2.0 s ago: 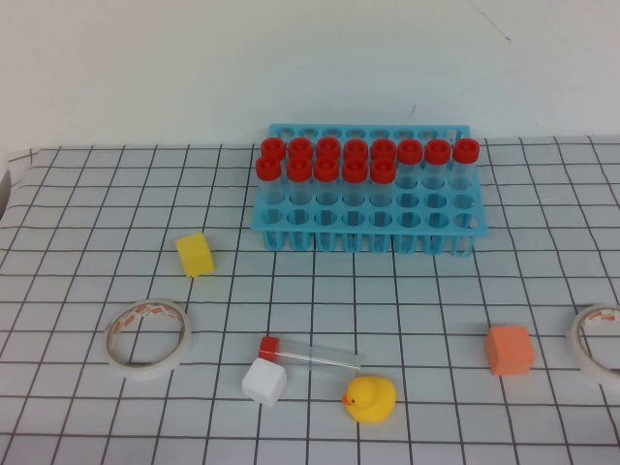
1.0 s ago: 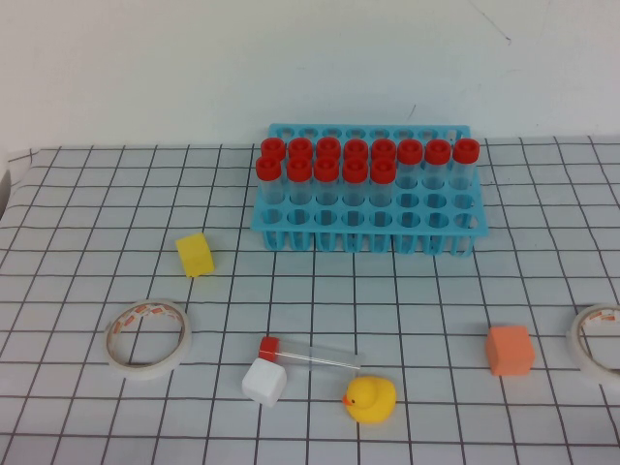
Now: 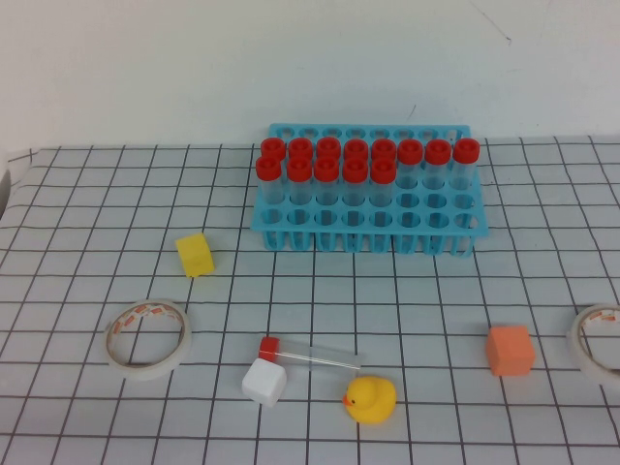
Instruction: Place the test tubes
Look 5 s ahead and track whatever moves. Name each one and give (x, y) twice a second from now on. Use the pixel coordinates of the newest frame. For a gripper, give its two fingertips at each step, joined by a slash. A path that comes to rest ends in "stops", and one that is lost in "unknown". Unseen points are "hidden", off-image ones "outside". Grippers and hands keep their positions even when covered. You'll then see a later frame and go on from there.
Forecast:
clear test tube with red cap: (309, 355) (309, 355) (309, 355) (309, 355) (309, 355) (309, 355) (293, 308) (291, 249) (289, 190) (340, 183) (366, 205)
left gripper: outside outside outside (23, 326)/(30, 335) (25, 334)/(33, 342) (25, 334)/(33, 342) (25, 311)/(36, 322) (30, 245)/(43, 258) (35, 179)/(50, 194) (161, 171)/(180, 185) (239, 175)/(299, 193)
right gripper: outside outside outside (460, 318)/(465, 304) (331, 369)/(335, 347) (342, 369)/(344, 356) (327, 323)/(330, 307) (315, 279)/(328, 256) (302, 235)/(326, 205) (338, 237)/(373, 201) (356, 261)/(396, 224)

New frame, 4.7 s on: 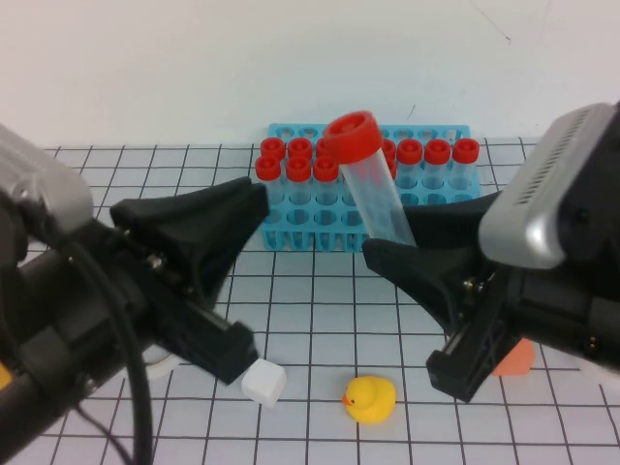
clear test tube with red cap: (374, 195) (360, 212) (325, 261) (324, 261) (326, 267) (326, 264) (322, 264) (318, 271) (313, 266) (329, 244) (362, 162)
left gripper: (244, 182)/(265, 196) (235, 170)/(321, 192) (279, 191)/(358, 207) (291, 172)/(352, 183) (313, 180)/(359, 197) (323, 170)/(370, 199) (324, 171)/(372, 205) (326, 184)/(373, 222) (328, 180)/(373, 225) (341, 170)/(384, 205) (364, 104)/(405, 122)
right gripper: (365, 250)/(405, 213) (351, 268)/(389, 231) (321, 320)/(353, 278) (318, 321)/(350, 266) (320, 332)/(355, 245) (442, 335)/(459, 259) outside outside outside outside outside

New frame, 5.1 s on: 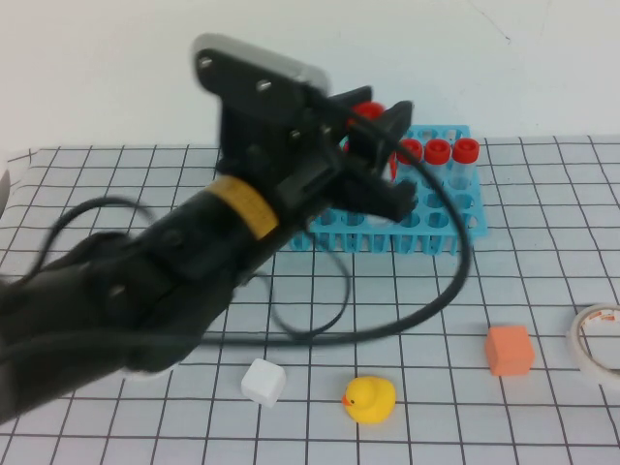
clear test tube with red cap: (368, 145) (391, 151) (413, 157) (407, 166) (406, 183) (406, 195) (406, 199) stops
left gripper: (369, 91)/(410, 106) (391, 97)/(427, 110) (412, 103)/(444, 115) (402, 113)/(432, 123) (400, 130)/(430, 136) (399, 141)/(437, 149) (395, 143)/(443, 155) outside outside (77, 56)/(105, 78) outside

